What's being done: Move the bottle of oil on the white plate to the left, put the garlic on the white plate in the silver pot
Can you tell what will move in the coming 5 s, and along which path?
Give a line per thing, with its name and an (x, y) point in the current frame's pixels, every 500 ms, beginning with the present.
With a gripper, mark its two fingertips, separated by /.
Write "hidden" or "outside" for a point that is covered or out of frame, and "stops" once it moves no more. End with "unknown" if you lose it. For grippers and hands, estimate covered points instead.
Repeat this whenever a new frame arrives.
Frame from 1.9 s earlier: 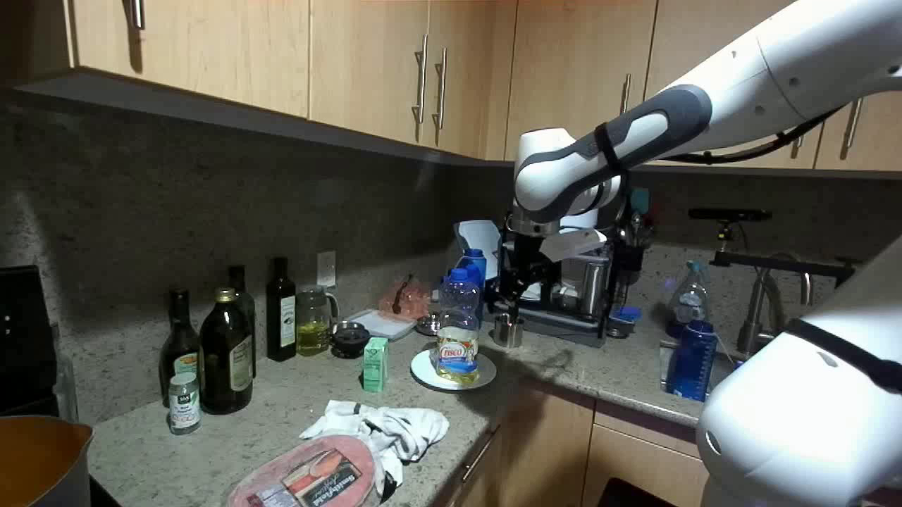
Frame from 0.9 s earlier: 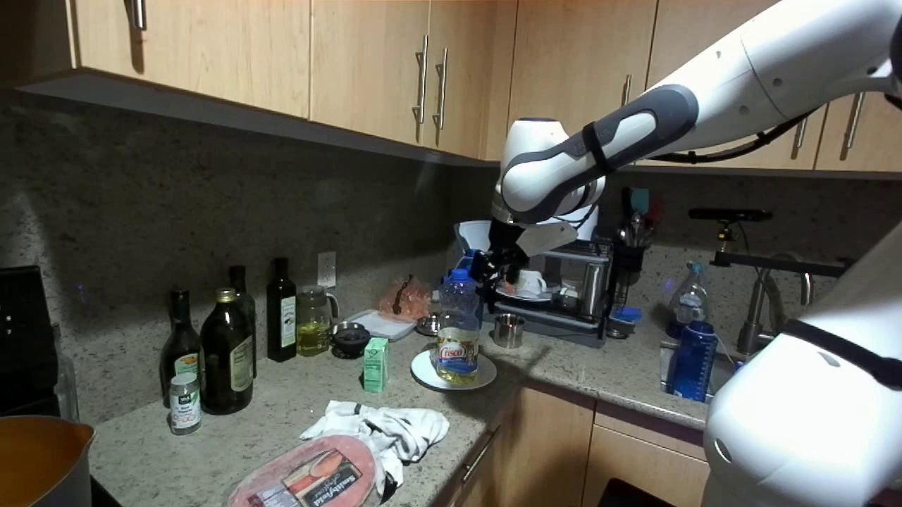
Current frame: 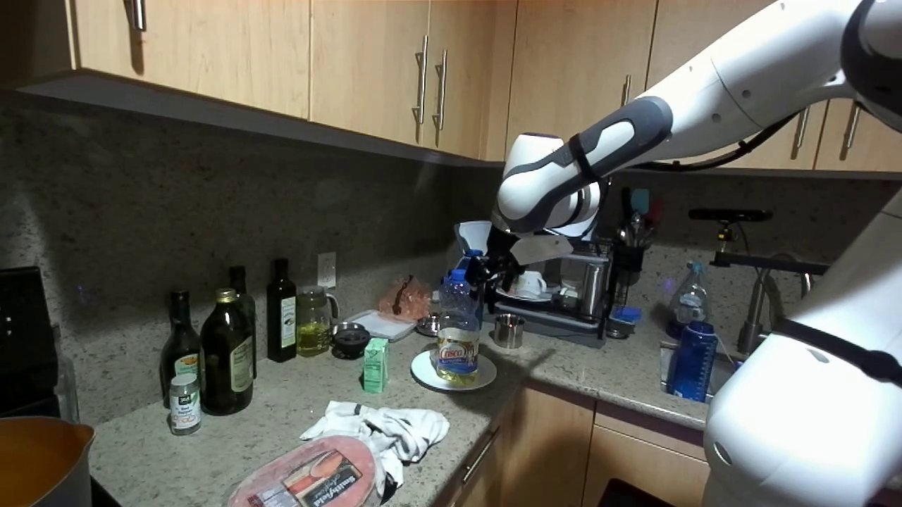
gripper: (503, 288)/(475, 296) (498, 288)/(471, 295) (489, 285)/(465, 291) (506, 283)/(484, 289) (504, 282)/(483, 288) (493, 276)/(481, 287) (473, 275)/(465, 288) (471, 274)/(463, 286) (484, 275)/(475, 286) (480, 277)/(470, 288) (476, 283)/(465, 293)

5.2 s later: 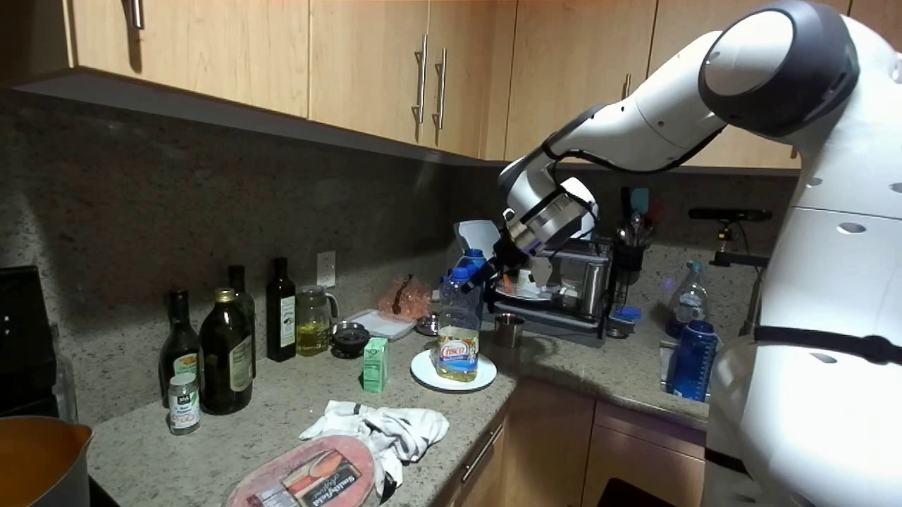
Crisco oil bottle with blue cap: (458, 328) (458, 328) (458, 328) (458, 328) (459, 328) (459, 327) (448, 324) (437, 320) (423, 317) (408, 311) (403, 310)
gripper: (477, 282)/(466, 292) (480, 278)/(469, 288) (483, 278)/(471, 288) (481, 285)/(470, 295) (479, 293)/(471, 301) (479, 293)/(471, 300) (476, 293)/(469, 300) (456, 285)/(450, 292) (443, 276)/(437, 283) (424, 272)/(419, 279) (418, 272)/(412, 279)

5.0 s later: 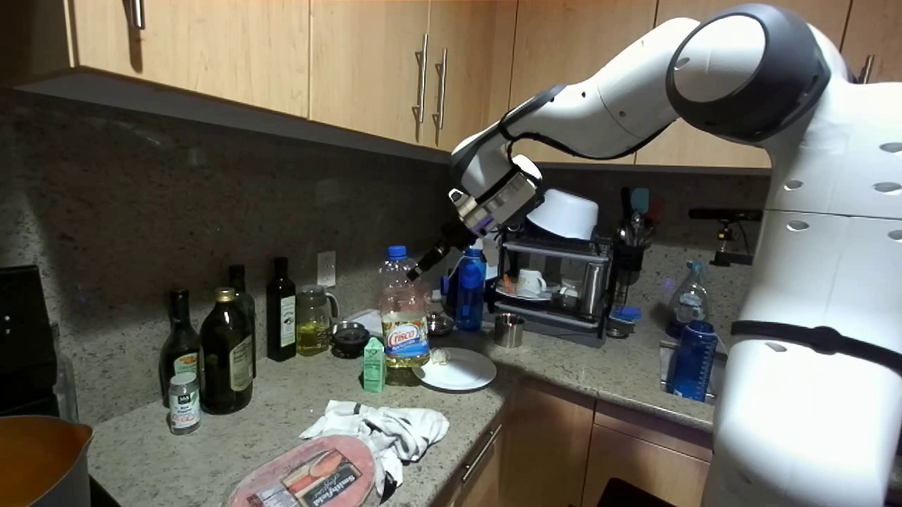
Crisco oil bottle with blue cap: (403, 310) (403, 310) (402, 308) (397, 291) (388, 277) (371, 281) (354, 284) (330, 286) (304, 295) (307, 312) (307, 326)
gripper: (418, 272)/(412, 279) (416, 272)/(410, 277) (415, 270)/(409, 276) (410, 251)/(404, 257) (402, 239)/(396, 245) (402, 248)/(396, 254) (378, 244)/(373, 252) (339, 238)/(335, 247) (314, 248)/(311, 258) (317, 268)/(314, 277) (327, 280)/(320, 285)

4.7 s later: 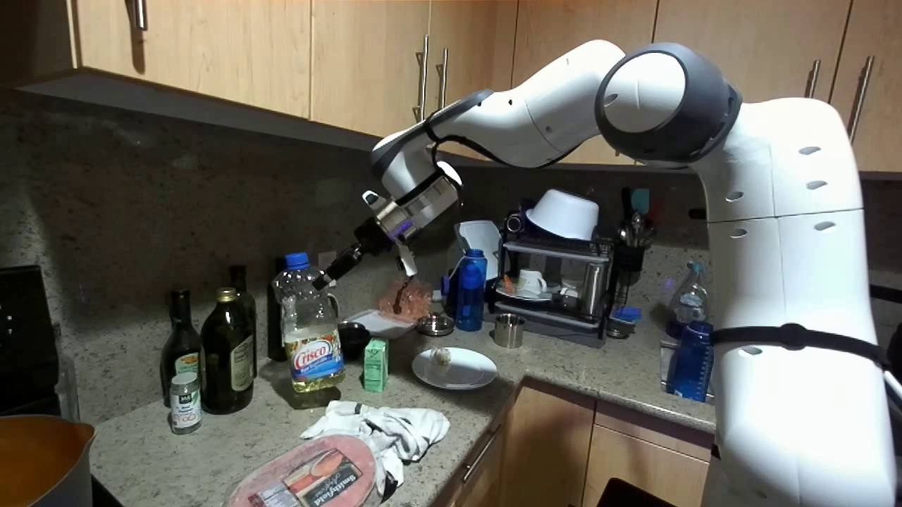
Crisco oil bottle with blue cap: (309, 325) (305, 328) (290, 341) (290, 346) (287, 349) stops
gripper: (323, 280)/(318, 288) (325, 280)/(318, 284) (308, 293)/(301, 300) (311, 305)/(303, 312) (304, 305)/(296, 312) (299, 304)/(291, 311) (303, 299)/(292, 309) (309, 286)/(298, 296) (350, 305)/(340, 313) (392, 323)/(380, 331) (412, 332)/(393, 341)

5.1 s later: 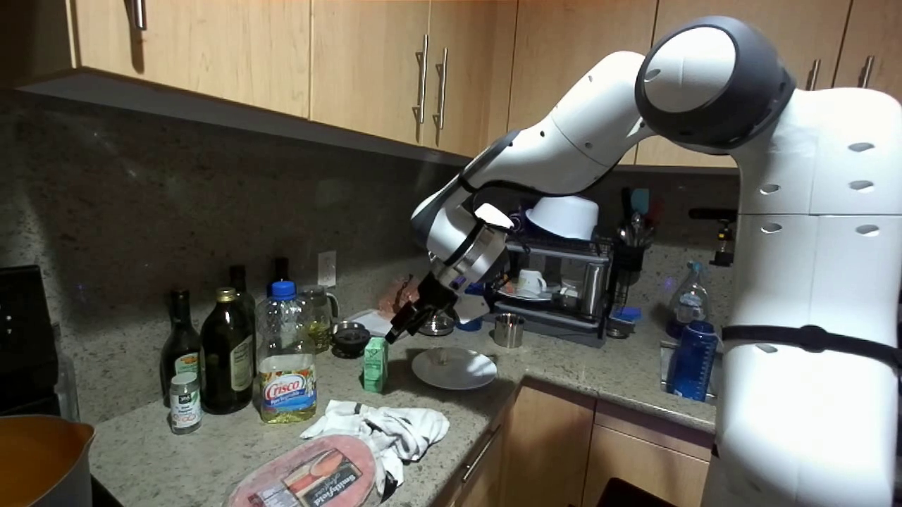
gripper: (411, 333)/(392, 341) (413, 337)/(393, 346) (430, 339)/(409, 346) (447, 347)/(425, 352) (461, 343)/(436, 350) (462, 353)/(436, 358) (462, 354)/(436, 360) (459, 351)/(434, 357) (458, 358)/(434, 365) (459, 354)/(435, 361) (450, 356)/(438, 359)

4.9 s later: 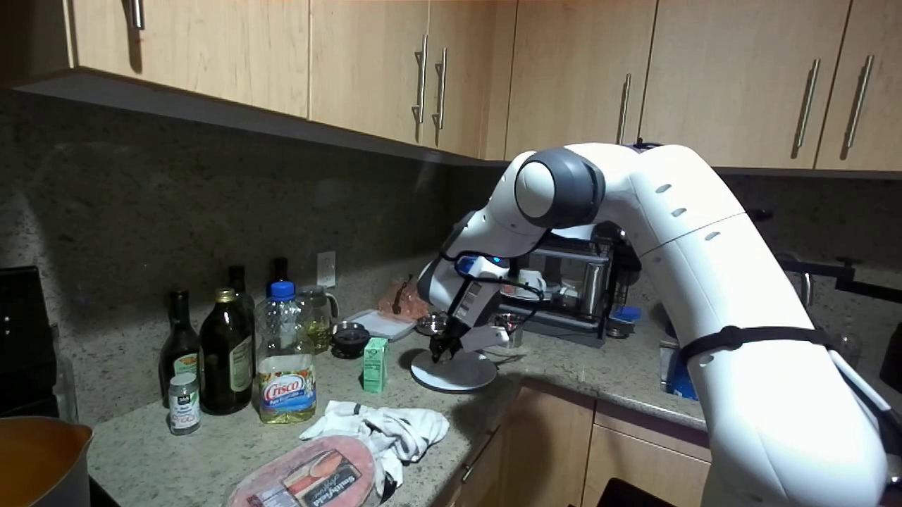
white garlic bulb: (441, 358) (440, 352) (449, 344) (472, 330) (488, 318) (495, 311) (498, 311) (501, 320) hidden hidden hidden
gripper: (452, 356)/(437, 360) (446, 354)/(438, 356) (452, 343)/(444, 345) (477, 332)/(469, 332) (501, 317)/(492, 315) (510, 309)/(502, 307) (515, 307)/(507, 305) (512, 320)/(504, 317) (524, 322)/(512, 318) (533, 318)/(513, 312) (544, 294)/(518, 287)

